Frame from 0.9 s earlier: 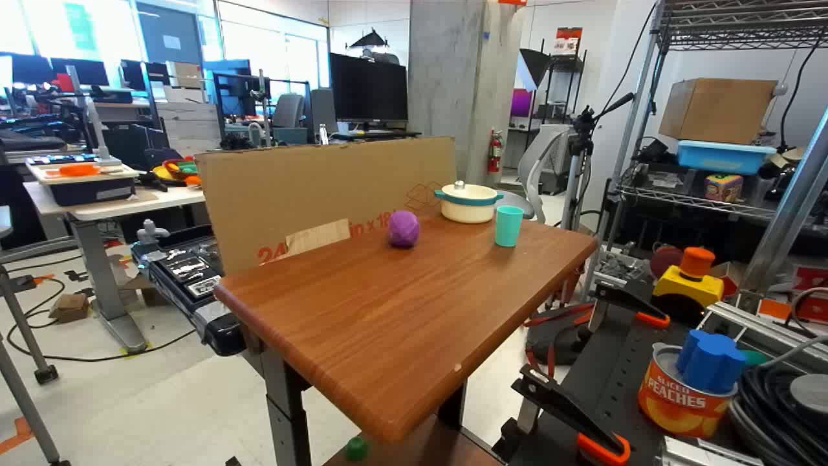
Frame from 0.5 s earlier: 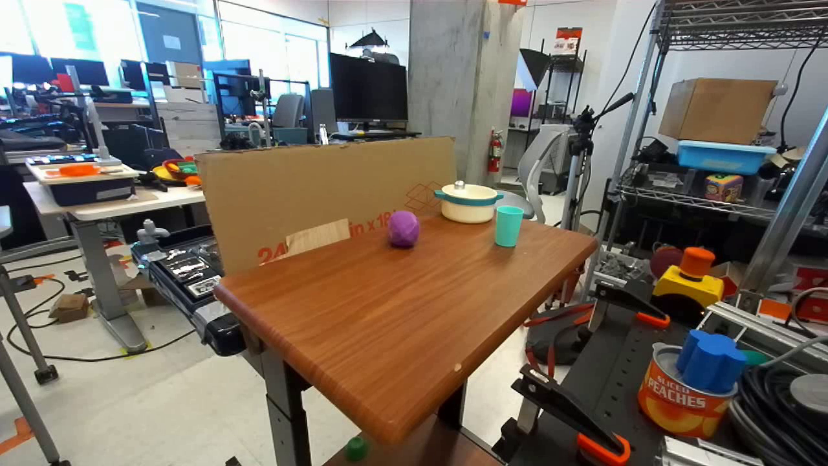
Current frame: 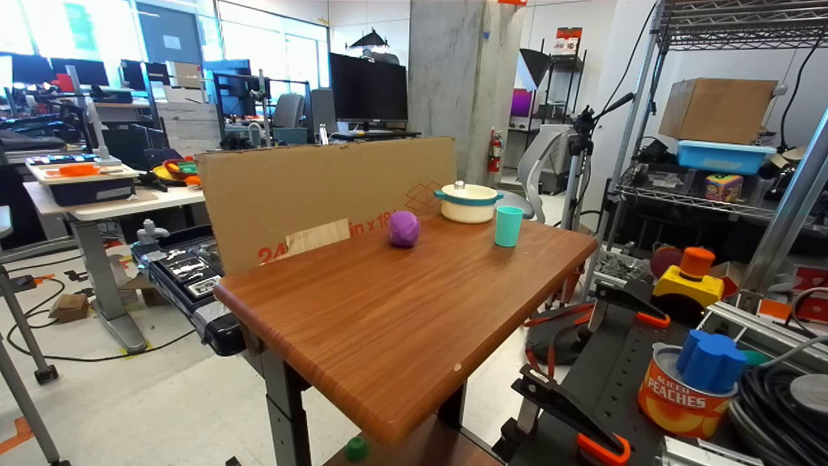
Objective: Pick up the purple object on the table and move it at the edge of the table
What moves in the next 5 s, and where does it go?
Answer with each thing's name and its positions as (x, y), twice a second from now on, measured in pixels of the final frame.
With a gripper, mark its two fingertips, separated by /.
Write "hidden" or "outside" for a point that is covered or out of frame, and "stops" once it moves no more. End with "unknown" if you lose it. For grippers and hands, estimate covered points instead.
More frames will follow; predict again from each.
purple ball: (404, 229) (404, 229) (404, 229) (404, 229) (404, 229) (404, 229) (402, 225) (409, 215) (437, 229) (460, 257) (480, 281)
gripper: outside (626, 32)/outside (512, 110)/(453, 97) (468, 159)/(416, 158) (448, 195)/(400, 200) (435, 224)/(390, 233) (417, 236)/(392, 242) (412, 217)/(401, 221) (458, 249)/(448, 257) (492, 283)/(483, 291) (497, 282)/(470, 309)

